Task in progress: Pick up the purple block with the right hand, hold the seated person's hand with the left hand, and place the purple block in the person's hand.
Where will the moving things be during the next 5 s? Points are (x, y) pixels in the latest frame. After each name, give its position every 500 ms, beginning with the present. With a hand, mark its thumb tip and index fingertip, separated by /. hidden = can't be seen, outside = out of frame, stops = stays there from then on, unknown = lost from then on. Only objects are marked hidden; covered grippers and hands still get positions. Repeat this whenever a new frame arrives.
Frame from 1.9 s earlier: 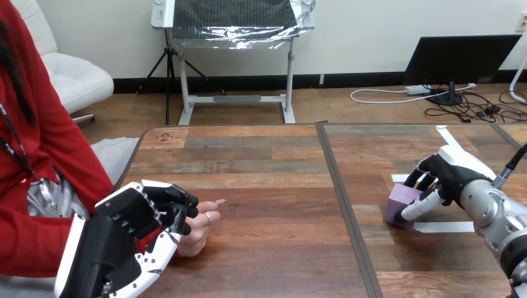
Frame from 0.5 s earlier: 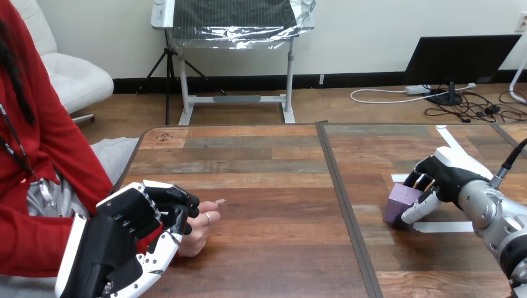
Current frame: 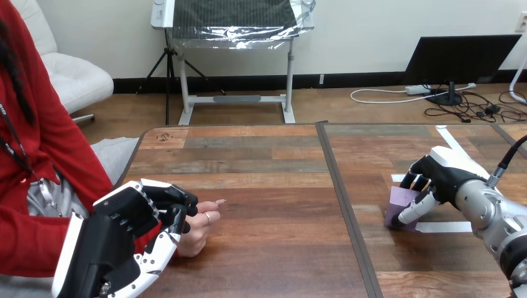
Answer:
purple block: (402, 208) (400, 209) (400, 209) (400, 209) (398, 209) (396, 208) (393, 208) (391, 207) stops
left robot hand: (181, 208)/(196, 202) (175, 207)/(191, 200) (166, 207)/(183, 201) (168, 220)/(176, 203) (178, 240)/(177, 200) (176, 240)/(174, 186) (173, 240)/(172, 172) (175, 243)/(175, 173) (178, 255)/(181, 184) (181, 265)/(192, 197) (181, 268)/(193, 203)
right robot hand: (393, 224)/(401, 189) (391, 225)/(401, 189) (391, 225)/(400, 189) (391, 225)/(400, 189) (389, 224)/(398, 189) (387, 223)/(396, 188) (385, 221)/(393, 188) (383, 221)/(391, 188) stops
person's hand: (225, 201)/(216, 219) (225, 201)/(216, 219) (225, 201)/(216, 219) (225, 201)/(216, 219) (226, 201)/(216, 219) (226, 202)/(216, 220) (226, 203)/(216, 220) (227, 204)/(217, 221) (231, 206)/(220, 223) (233, 209)/(222, 224) (236, 212)/(224, 227)

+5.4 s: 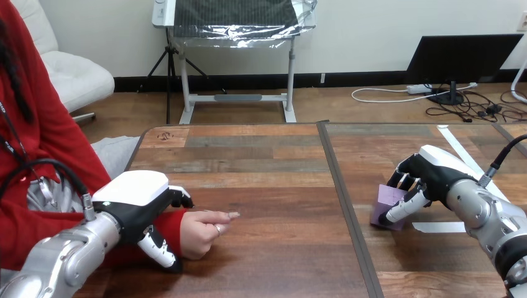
left robot hand: (179, 269)/(192, 206) (177, 265)/(188, 204) (174, 262)/(184, 203) (172, 262)/(181, 204) (171, 262)/(177, 206) (170, 263)/(173, 207) (172, 262)/(173, 208) (173, 262)/(174, 208) (175, 262)/(174, 209) (177, 259)/(174, 207) (178, 250)/(175, 201)
person's hand: (239, 215)/(226, 229) (242, 217)/(228, 231) (246, 220)/(231, 232) (247, 220)/(231, 232) (248, 220)/(232, 233) (249, 220)/(233, 232) (251, 219)/(235, 231) (252, 218)/(236, 230) (251, 215)/(237, 226) (251, 212)/(238, 223) (251, 203)/(240, 216)

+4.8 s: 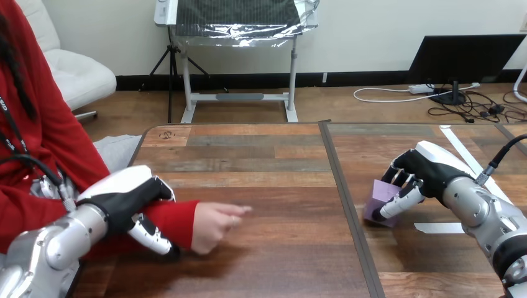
purple block: (381, 203) (378, 203) (376, 203) (368, 200) (353, 193) (338, 184) (324, 173) (310, 161) (298, 158) (288, 159) (283, 162)
left robot hand: (178, 254)/(175, 205) (179, 244)/(175, 194) (179, 240)/(174, 189) (180, 240)/(175, 189) (184, 240)/(177, 190) (188, 240)/(180, 190) (195, 234)/(185, 183) (201, 228)/(191, 177) (208, 219)/(198, 169) (213, 210)/(203, 161) (216, 203)/(206, 154)
right robot hand: (373, 216)/(382, 184) (371, 216)/(379, 183) (368, 216)/(376, 182) (361, 214)/(368, 179) (346, 208)/(353, 173) (332, 201)/(337, 165) (319, 189)/(323, 153) (306, 178)/(308, 140) (294, 177)/(293, 138) (282, 176)/(279, 140) (275, 175)/(271, 143)
person's hand: (250, 209)/(239, 221) (251, 195)/(242, 208) (250, 188)/(244, 203) (250, 189)/(254, 202) (250, 190)/(268, 202) (252, 191)/(281, 199) (258, 184)/(286, 183) (265, 178)/(291, 168) (271, 163)/(298, 154) (275, 154)/(304, 146) (273, 154)/(301, 149)

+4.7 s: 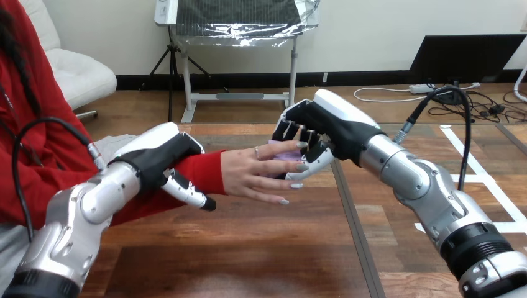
purple block: (284, 161) (282, 162) (282, 163) (282, 165) (282, 164) (282, 160) (280, 154) (277, 153) (264, 160) (229, 182) (196, 201)
left robot hand: (215, 207)/(204, 157) (217, 200)/(207, 152) (219, 199)/(208, 151) (222, 198)/(211, 151) (225, 198)/(216, 150) (239, 190)/(233, 141) (261, 168)/(257, 120) (270, 141)/(272, 95) (264, 135)/(271, 95) (245, 165)/(254, 130) (232, 198)/(244, 164)
right robot hand: (277, 175)/(273, 142) (273, 175)/(269, 143) (273, 177)/(268, 144) (273, 179)/(268, 147) (273, 179)/(269, 145) (272, 179)/(267, 137) (266, 181)/(262, 125) (262, 181)/(257, 122) (262, 184)/(254, 127) (270, 191)/(259, 138) (279, 196)/(269, 143)
person's hand: (276, 153)/(306, 144) (272, 154)/(298, 152) (272, 155)/(298, 154) (272, 156)/(298, 156) (272, 155)/(298, 154) (272, 149)/(299, 149) (269, 141)/(298, 141) (263, 141)/(289, 139) (250, 149)/(275, 146) (215, 172)/(246, 172) (179, 192)/(216, 198)

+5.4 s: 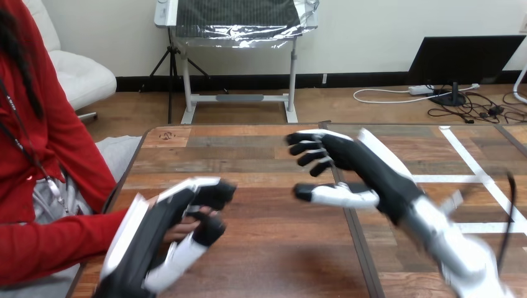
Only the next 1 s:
left robot hand: (222, 224)/(234, 190) (198, 227)/(221, 207) (176, 222)/(207, 185)
right robot hand: (294, 192)/(286, 140) (340, 179)/(304, 156) (345, 212)/(296, 188)
person's hand: (169, 194)/(209, 203) (175, 193)/(213, 202) (180, 191)/(214, 198)

